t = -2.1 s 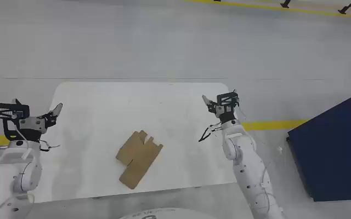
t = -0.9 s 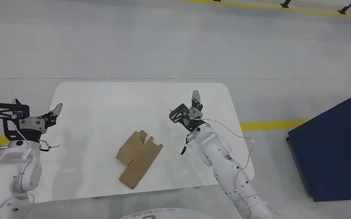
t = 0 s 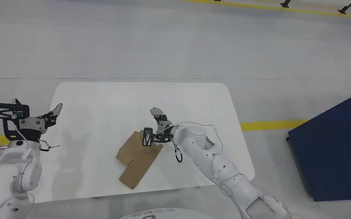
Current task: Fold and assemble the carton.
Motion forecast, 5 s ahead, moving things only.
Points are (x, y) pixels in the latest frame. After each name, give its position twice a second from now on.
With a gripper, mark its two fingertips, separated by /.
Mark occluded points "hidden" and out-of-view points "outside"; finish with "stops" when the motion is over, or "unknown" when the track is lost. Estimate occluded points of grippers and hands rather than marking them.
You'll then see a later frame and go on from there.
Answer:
brown cardboard carton: (138, 158) (138, 158) (130, 163) (125, 165) (121, 168) stops
robot's left gripper: (16, 101)/(64, 105) (16, 101)/(64, 105) (16, 101)/(64, 105) (16, 101)/(64, 105) (16, 101)/(64, 105) (42, 112)/(79, 134) (63, 113)/(94, 140) (98, 153)/(105, 187) (99, 153)/(106, 187) (82, 155)/(91, 187) (85, 165)/(88, 190)
robot's right gripper: (149, 139)/(152, 110) (156, 144)/(155, 116) (150, 152)/(144, 125) (143, 160)/(132, 135) (144, 154)/(138, 127) (151, 150)/(155, 123) stops

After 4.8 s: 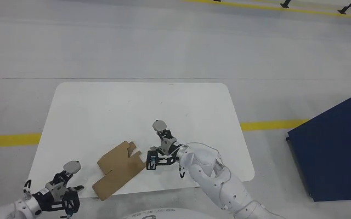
brown cardboard carton: (119, 169) (119, 169) (120, 168) (122, 166) (123, 165) (128, 159) (129, 150) (115, 136) (117, 143) (127, 152) (132, 147)
robot's left gripper: (78, 162)/(83, 188) (90, 164)/(90, 188) (97, 168)/(93, 192) (106, 168)/(98, 189) (110, 172)/(105, 188) (121, 174)/(116, 181) (120, 165)/(120, 166) (102, 152)/(102, 152) (98, 149)/(98, 149) (114, 155)/(114, 155) (113, 154)/(113, 155)
robot's right gripper: (151, 150)/(155, 123) (151, 150)/(155, 123) (151, 150)/(155, 123) (151, 150)/(155, 123) (151, 150)/(155, 123) (151, 150)/(155, 123) (151, 150)/(155, 123) (151, 150)/(155, 123) (144, 157)/(144, 126) (138, 164)/(135, 139) (138, 149)/(138, 148)

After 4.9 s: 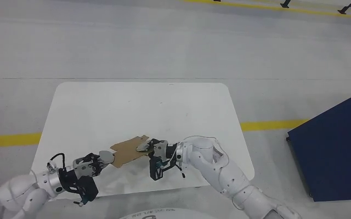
brown cardboard carton: (131, 151) (137, 133) (146, 127) (172, 101) (195, 77) (192, 75) (184, 79) (191, 76) (198, 74) (198, 62) (201, 57)
robot's left gripper: (115, 156)/(116, 156) (72, 137)/(93, 162) (69, 136)/(93, 165) stops
robot's right gripper: (137, 150)/(137, 150) (144, 134)/(144, 134) (151, 128)/(151, 128) (194, 87)/(194, 87) (193, 88)/(193, 87) (199, 79)/(199, 79) (189, 82)/(188, 82) (172, 96)/(172, 95) (208, 73)/(208, 73) (199, 64)/(198, 65) (199, 61)/(198, 61)

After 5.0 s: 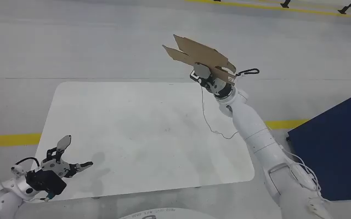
brown cardboard carton: (201, 57) (187, 54) (180, 63) (173, 71) (166, 74) (161, 79) (158, 86) (155, 91) (145, 102) (135, 115) (134, 125)
robot's left gripper: (69, 136)/(93, 165) (69, 136)/(93, 165) (69, 136)/(93, 165) (69, 136)/(93, 165) (69, 136)/(93, 165) (69, 136)/(93, 165) (69, 136)/(93, 165) (69, 136)/(93, 165) (82, 131)/(95, 158) (82, 129)/(98, 158) (107, 119)/(109, 162)
robot's right gripper: (199, 61)/(198, 61) (183, 64)/(183, 64) (186, 58)/(186, 59) (177, 70)/(177, 70) (175, 71)/(175, 71) (171, 75)/(171, 75) (160, 83)/(160, 83) (156, 92)/(156, 92) (139, 113)/(139, 112) (137, 117)/(137, 117) (137, 132)/(137, 132)

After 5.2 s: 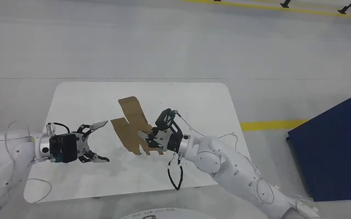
brown cardboard carton: (134, 128) (130, 141) (128, 144) (127, 143) (129, 142) (133, 143) (131, 146) (129, 141) (125, 130) (122, 119) (122, 119)
robot's left gripper: (107, 120)/(109, 163) (111, 114)/(111, 155) (124, 129)/(120, 157) (124, 131)/(121, 156) (122, 127)/(117, 161) (114, 119)/(112, 153) (126, 135)/(123, 158) (124, 147)/(124, 148) (119, 140)/(119, 140) (109, 117)/(109, 118) (117, 123)/(117, 123)
robot's right gripper: (137, 132)/(137, 132) (133, 146)/(134, 145) (131, 150)/(131, 149) (131, 150)/(131, 150) (131, 150)/(131, 149) (141, 149)/(141, 149) (136, 153)/(136, 153) (135, 152)/(135, 152) (132, 155)/(138, 143) (133, 159)/(153, 127) (132, 157)/(152, 125)

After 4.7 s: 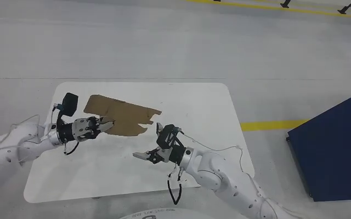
brown cardboard carton: (120, 115) (123, 122) (126, 129) (129, 136) (123, 131) (115, 130) (112, 133) stops
robot's left gripper: (115, 123)/(115, 123) (122, 129)/(122, 129) (130, 134)/(130, 134) (128, 127)/(128, 127) (122, 119)/(122, 120) (110, 121)/(111, 121) (108, 119)/(108, 119) (107, 118)/(107, 118) (104, 123)/(104, 123) stops
robot's right gripper: (133, 158)/(153, 126) (136, 157)/(152, 122) (129, 151)/(147, 119) (125, 164)/(139, 128) (132, 163)/(143, 127) (157, 149)/(167, 118) (158, 144)/(163, 120) (160, 126)/(152, 128) (147, 118)/(143, 124) (142, 122)/(139, 129) (142, 120)/(138, 128)

